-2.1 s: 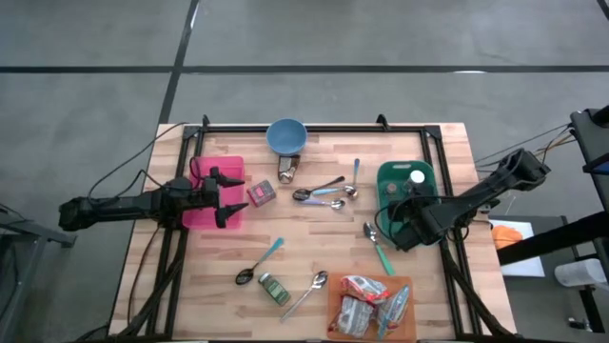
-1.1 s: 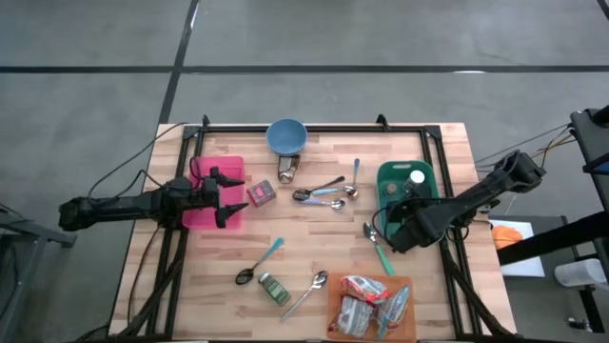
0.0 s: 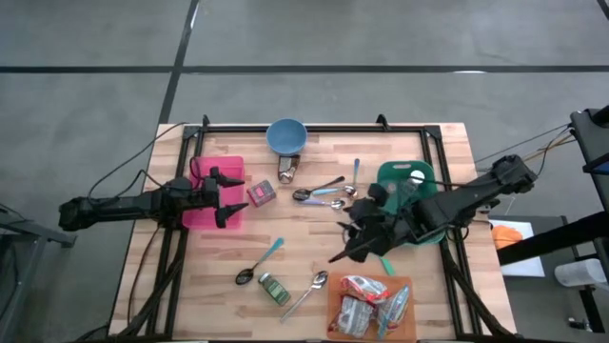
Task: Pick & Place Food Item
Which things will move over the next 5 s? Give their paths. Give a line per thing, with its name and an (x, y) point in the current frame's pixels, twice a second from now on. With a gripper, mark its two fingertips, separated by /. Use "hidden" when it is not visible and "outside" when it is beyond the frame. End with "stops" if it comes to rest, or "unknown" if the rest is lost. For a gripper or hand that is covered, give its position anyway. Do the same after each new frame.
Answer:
white-capped bottle: (412, 184) (411, 184) (410, 184) (406, 184) (401, 185) stops
small grey-capped bottle: (391, 193) (396, 198) (401, 203) (404, 204) stops
robot's left gripper: (245, 183)/(248, 204) (245, 183)/(248, 204) (245, 183)/(248, 204) (245, 183)/(248, 204) (245, 183)/(248, 204) (245, 183)/(248, 204) (245, 183)/(248, 204) (245, 183)/(248, 204) (245, 183)/(248, 204) (245, 184)/(248, 204) (239, 182)/(247, 192)
robot's right gripper: (339, 223)/(344, 211) (307, 244)/(311, 232) (280, 260)/(286, 243) (288, 258)/(295, 240) (304, 252)/(311, 234) (340, 240)/(343, 221) (360, 230)/(361, 211) (363, 237)/(362, 216) stops

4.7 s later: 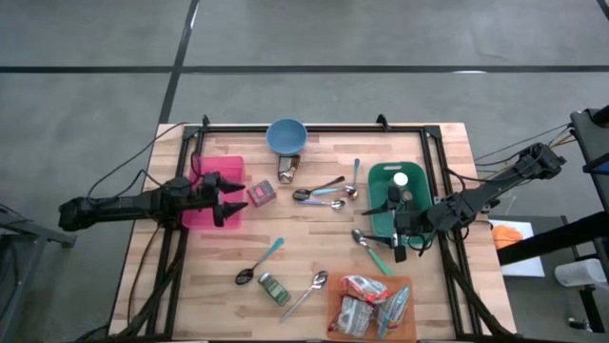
robot's left gripper: (245, 187)/(248, 204) (241, 181)/(250, 191) (244, 200)/(261, 205) (241, 230)/(259, 224) (246, 251)/(260, 246) (247, 252)/(261, 246) (245, 263)/(259, 253) (268, 265)/(276, 250) (268, 264)/(275, 246) (261, 272)/(270, 256) (262, 273)/(271, 257)

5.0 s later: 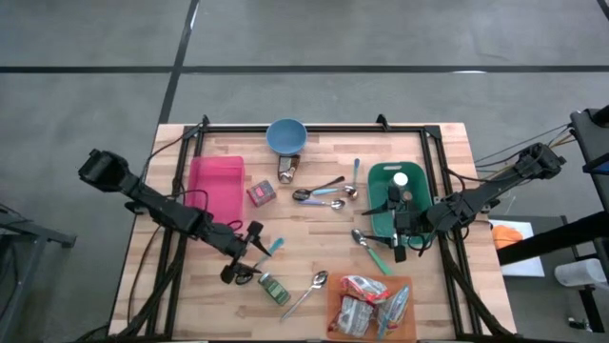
robot's left gripper: (262, 273)/(271, 257) (262, 283)/(271, 267) (260, 283)/(268, 266) (259, 283)/(267, 267) (265, 288)/(273, 272) (270, 279)/(275, 261) (260, 291)/(272, 268) (253, 296)/(266, 273) (257, 293)/(269, 271) (259, 293)/(271, 272) (261, 289)/(268, 277)

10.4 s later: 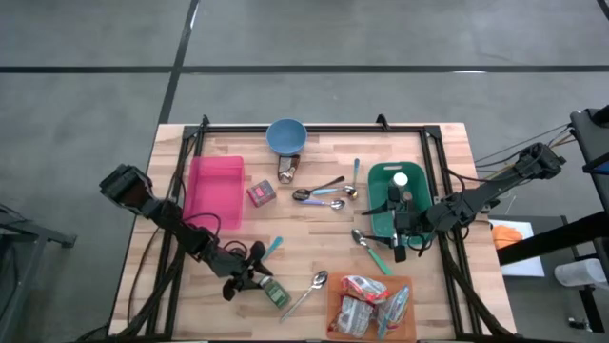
green spice jar: (275, 292) (276, 291) (279, 284) (279, 278) (277, 273) (274, 267) (272, 252) (281, 252) stops
robot's left gripper: (263, 287)/(271, 278) (265, 286)/(272, 276) (269, 274)/(273, 271) (271, 268)/(273, 274) (269, 260)/(274, 268) (270, 259)/(275, 269) (270, 241)/(276, 252) (279, 243)/(285, 254) (282, 243)/(290, 255) stops

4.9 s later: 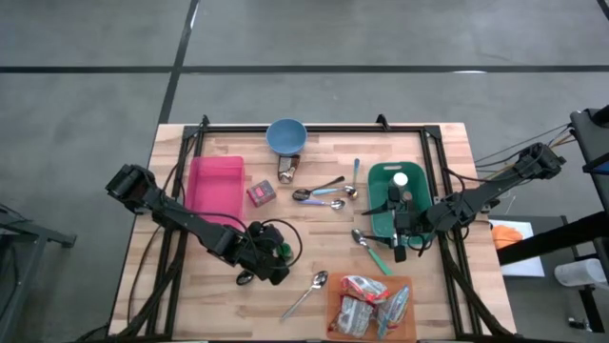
robot's left gripper: (281, 243)/(289, 257) (281, 243)/(289, 257) (282, 243)/(290, 257) (279, 240)/(289, 258) (275, 232)/(287, 253) (268, 211)/(282, 232) (257, 207)/(267, 231) (257, 200)/(266, 224) (265, 223)/(271, 247) (264, 243)/(273, 267) (269, 246)/(280, 268)

